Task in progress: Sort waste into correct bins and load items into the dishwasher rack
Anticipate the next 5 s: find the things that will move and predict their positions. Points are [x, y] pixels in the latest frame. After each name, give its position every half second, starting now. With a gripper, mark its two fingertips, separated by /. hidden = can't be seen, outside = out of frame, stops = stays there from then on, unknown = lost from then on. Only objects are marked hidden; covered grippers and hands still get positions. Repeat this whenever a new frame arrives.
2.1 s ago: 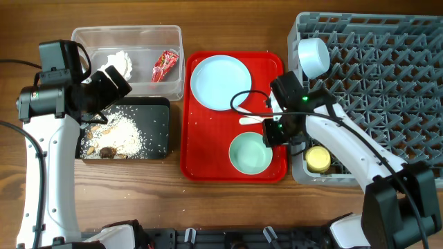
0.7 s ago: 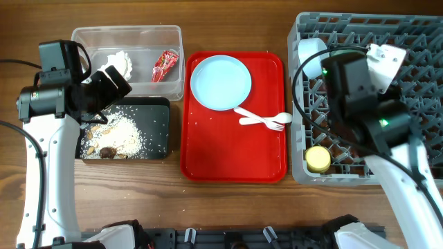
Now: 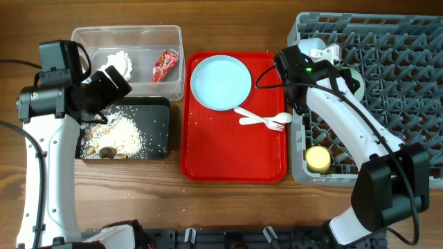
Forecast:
light green bowl: [348, 85] [354, 84] [350, 84] [334, 92] hidden [316, 110] stops
light blue plate: [221, 82] [221, 82] [221, 82] [221, 82] [221, 82] [221, 82] [221, 82] [220, 83] [215, 96] [216, 93] [287, 14]
robot's right gripper: [358, 85]/[358, 85] [363, 80]/[363, 80] [357, 82]/[357, 82] [336, 94]/[345, 88] [310, 104]/[339, 86] [261, 84]/[296, 70] [234, 75]/[252, 77] [241, 96]/[248, 98] [245, 98]/[249, 99] [245, 97]/[246, 97] [337, 22]/[337, 22]

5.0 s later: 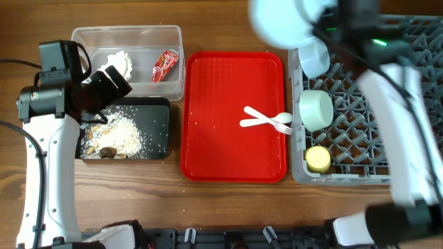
light blue plate: [287, 14] hidden hidden [359, 57] stops
white plastic fork: [268, 120] [268, 120] [268, 120] [268, 120] [268, 120] [268, 120] [268, 120] [268, 120] [268, 121] [266, 120] [261, 109]
robot's right gripper: [337, 22]/[337, 22] [412, 24]/[413, 24] [402, 36]/[402, 35] [370, 41]/[406, 34] [313, 47]/[354, 48] [265, 90]/[300, 80] [260, 116]/[285, 101] [258, 126]/[278, 113] [257, 127]/[275, 114] [256, 128]/[271, 117] [258, 118]/[263, 115]

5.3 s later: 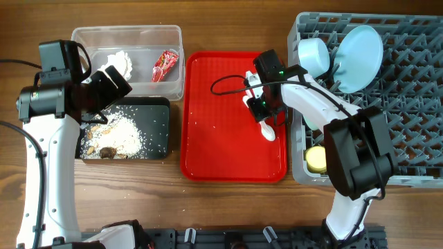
white plastic fork: [258, 102] [263, 94] [308, 92] [367, 103] [354, 119] [332, 136] hidden hidden hidden hidden hidden
robot's right gripper: [259, 115]/[259, 114] [255, 110]/[256, 110] [322, 84]/[323, 84] [375, 103]/[376, 104] [376, 105]/[380, 120] [320, 76]/[340, 84] [250, 115]/[272, 112] [252, 138]/[272, 136] [256, 138]/[272, 136] [260, 137]/[269, 136] [259, 135]/[269, 134]

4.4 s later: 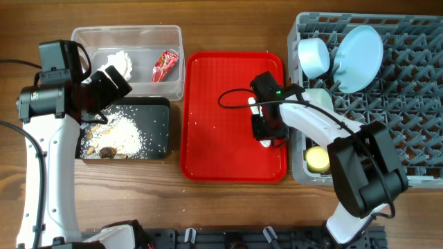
white plastic spoon: [260, 122] [260, 128] [274, 94] [377, 109] [372, 124] hidden [367, 128] [369, 124] stops
robot's right gripper: [260, 137]/[269, 136] [261, 140]/[270, 140] [273, 107]/[283, 108] [360, 102]/[367, 112] [359, 118]/[360, 129] [363, 93]/[374, 130] [356, 97]/[389, 119] [342, 118]/[378, 130] [323, 109]/[365, 100] [308, 128]/[345, 122] [305, 131]/[341, 123]

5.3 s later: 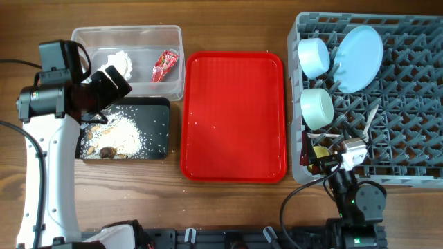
robot's left gripper: [96, 108]/[126, 85] [96, 108]/[126, 85] [90, 101]/[121, 78] [111, 101]/[148, 104] [115, 122]/[151, 124] [115, 132]/[149, 130] stops

